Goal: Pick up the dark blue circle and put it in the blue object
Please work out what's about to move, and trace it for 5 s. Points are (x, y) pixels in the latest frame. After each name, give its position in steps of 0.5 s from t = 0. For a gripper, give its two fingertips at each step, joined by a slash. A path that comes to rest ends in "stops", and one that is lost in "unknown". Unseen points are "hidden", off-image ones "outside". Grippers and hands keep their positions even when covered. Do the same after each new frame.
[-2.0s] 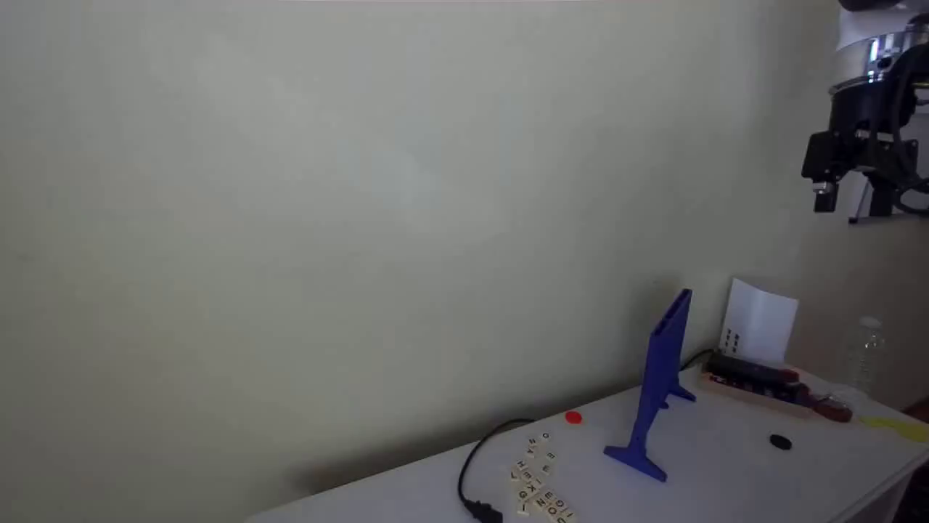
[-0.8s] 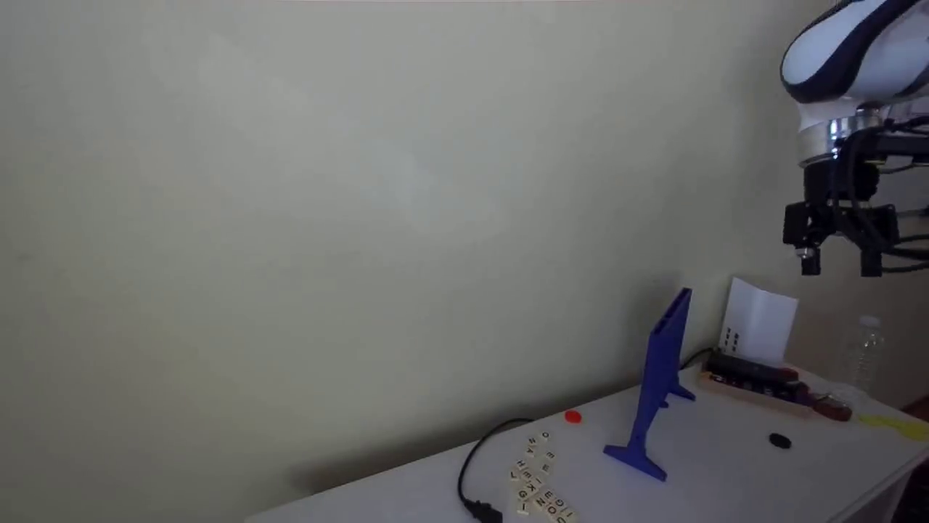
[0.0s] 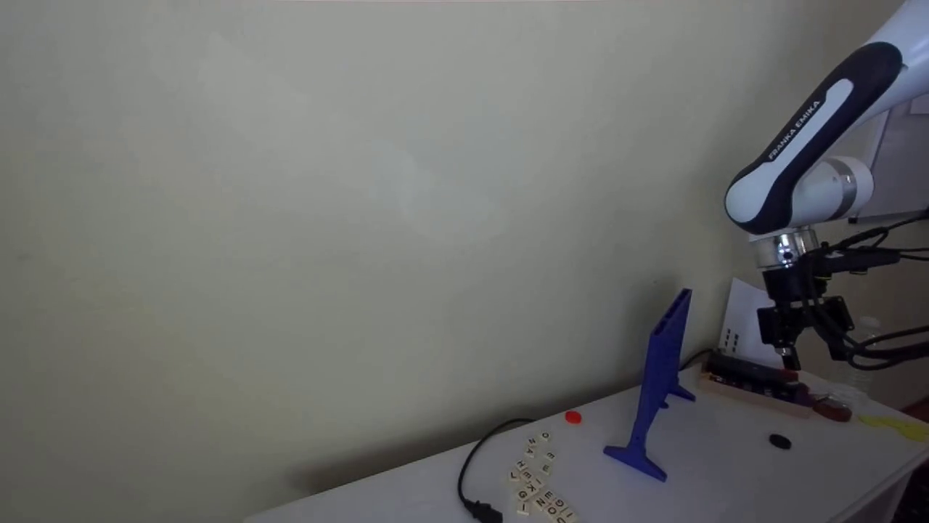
gripper: (842, 360)/(797, 370) (837, 363)/(793, 373) (815, 392)/(782, 407) (804, 416)/(777, 431) (800, 429)/(774, 443) (793, 429)/(769, 441) (792, 431)/(768, 443) (794, 437)/(776, 446) (793, 436)/(773, 445) stops

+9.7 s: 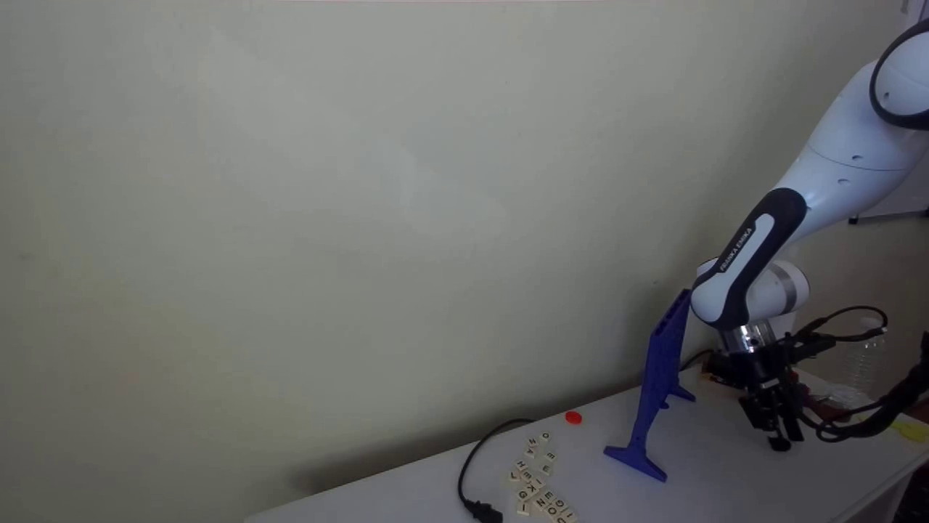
dark blue disc: (780, 442) (780, 442) (780, 442) (780, 441) (781, 441) (782, 438) (779, 431) (776, 417) (772, 395) (771, 371) (764, 348)
gripper: (799, 440)/(783, 450) (802, 439)/(784, 449) (801, 438)/(783, 447) (795, 437)/(777, 445) (792, 437)/(776, 443) (788, 437)/(778, 441) (787, 433)/(776, 437) (782, 412)/(772, 417) (777, 392)/(767, 398) (779, 370)/(770, 376) (771, 338)/(763, 345)

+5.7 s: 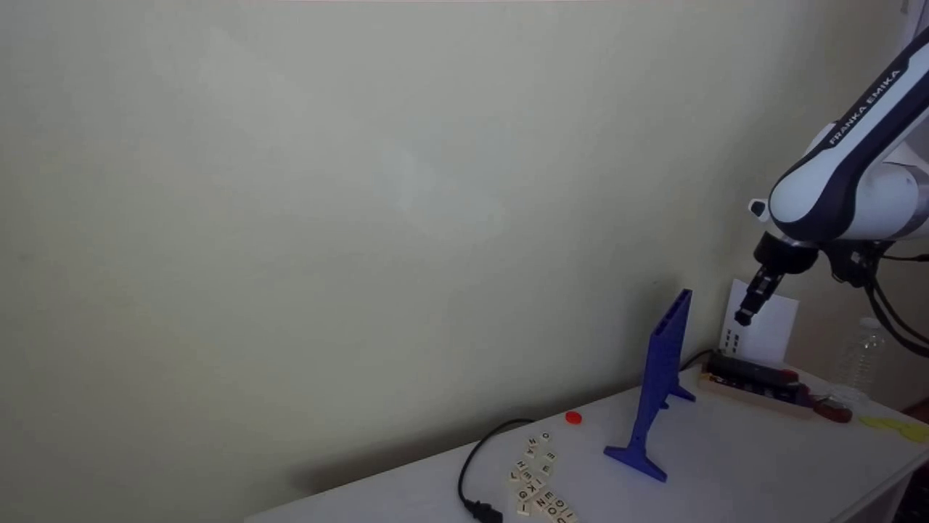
dark blue disc: (743, 320) (727, 309) (724, 305) (710, 300) (708, 293) (704, 286) (700, 285) (698, 285) stops
gripper: (746, 313)/(742, 321) (729, 303)/(725, 311) (728, 301)/(724, 308) (713, 296)/(709, 303) (713, 289)/(708, 296) (707, 283)/(703, 289) (703, 282)/(699, 287) (701, 285)/(697, 290) (697, 285)/(693, 290) stops

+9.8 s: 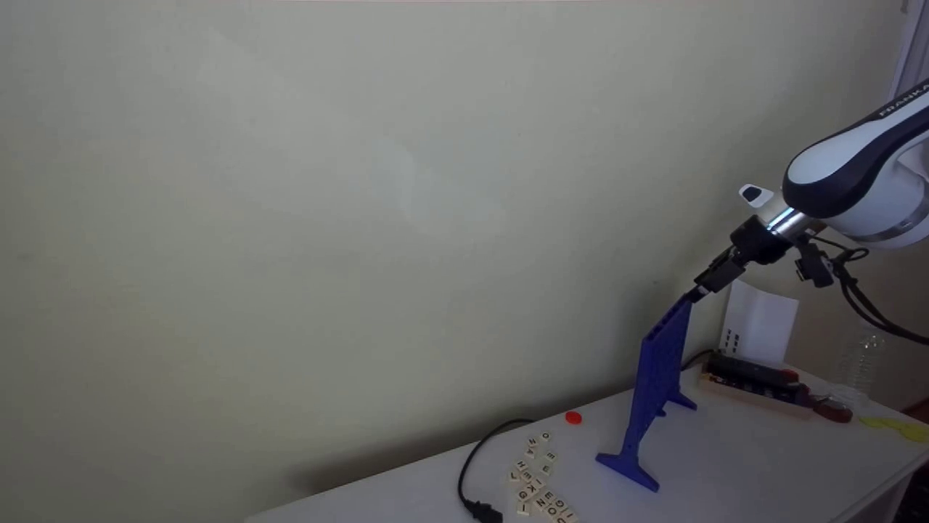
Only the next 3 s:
gripper: (698, 285)/(691, 299) (716, 276)/(708, 288) (742, 277)/(736, 288) (759, 290)/(757, 303) (775, 304)/(776, 318) (787, 311)/(789, 325) (791, 311)/(792, 325)

